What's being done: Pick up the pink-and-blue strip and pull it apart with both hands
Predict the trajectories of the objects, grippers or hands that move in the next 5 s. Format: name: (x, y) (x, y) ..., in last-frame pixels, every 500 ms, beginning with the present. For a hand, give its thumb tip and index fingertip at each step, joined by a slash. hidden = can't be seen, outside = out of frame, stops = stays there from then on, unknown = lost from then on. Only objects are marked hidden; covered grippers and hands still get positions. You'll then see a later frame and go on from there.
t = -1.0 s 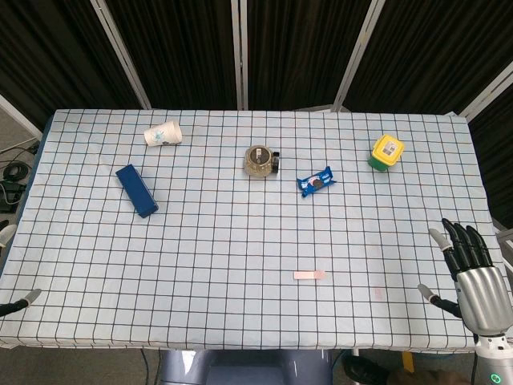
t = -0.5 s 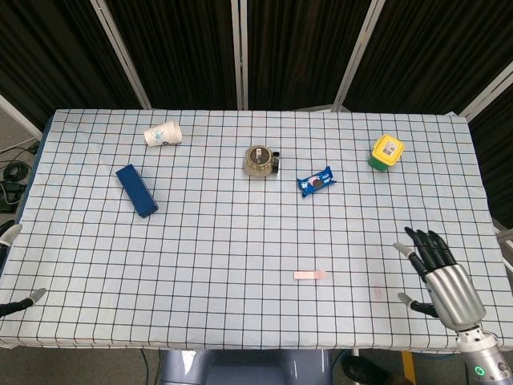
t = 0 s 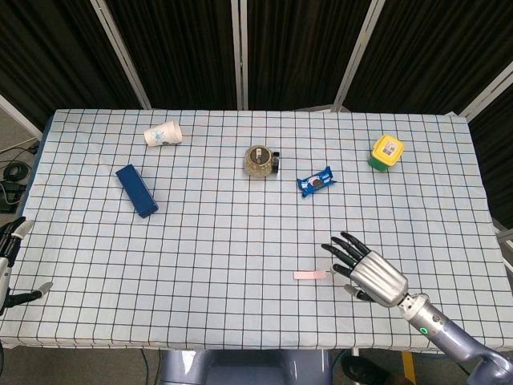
pink paper strip: (309, 275) (309, 275) (309, 275) (309, 275) (310, 276) (301, 273) (273, 260) (254, 241) (244, 241) (240, 244) (240, 243)
light blue paper strip: hidden hidden hidden hidden hidden hidden hidden (252, 243) (241, 245) (239, 248) (236, 248)
left robot hand: (52, 283)/(33, 221) (55, 282)/(38, 220) (54, 282)/(37, 220) (56, 282)/(38, 221) (56, 282)/(38, 221) (74, 276)/(63, 217) (119, 266)/(123, 217) (177, 265)/(183, 234) (215, 268)/(220, 241) (232, 268)/(235, 241) (236, 257)/(236, 242)
right robot hand: (345, 286)/(331, 273) (328, 286)/(317, 278) (324, 281)/(317, 278) (322, 277)/(318, 276) (321, 277)/(318, 276) (309, 269)/(306, 269) (280, 254)/(276, 253) (257, 233)/(255, 231) (249, 232)/(247, 230) (244, 235)/(241, 233) (244, 234)/(241, 232)

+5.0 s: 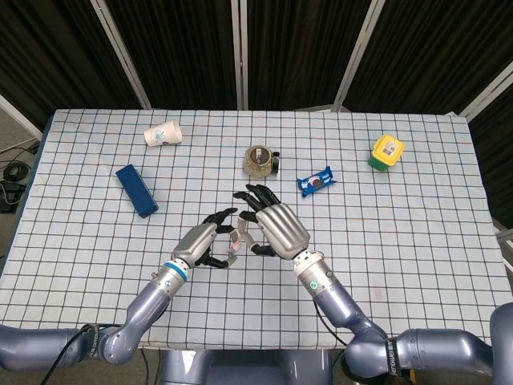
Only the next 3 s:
pink paper strip: (240, 243) (239, 245) (238, 245) (256, 236) (296, 231) (307, 221) (307, 221)
light blue paper strip: (236, 248) (236, 249) (233, 249) (229, 255) (221, 262) stops
left robot hand: (236, 257)/(236, 242) (236, 253)/(236, 245) (233, 252)/(233, 245) (226, 251)/(225, 246) (202, 247)/(202, 243) (163, 242)/(158, 186) (79, 241)/(57, 180)
right robot hand: (244, 234)/(241, 232) (248, 232)/(244, 230) (248, 232)/(246, 230) (261, 227)/(258, 226) (298, 221)/(296, 219) (339, 249)/(325, 195) (399, 257)/(399, 200)

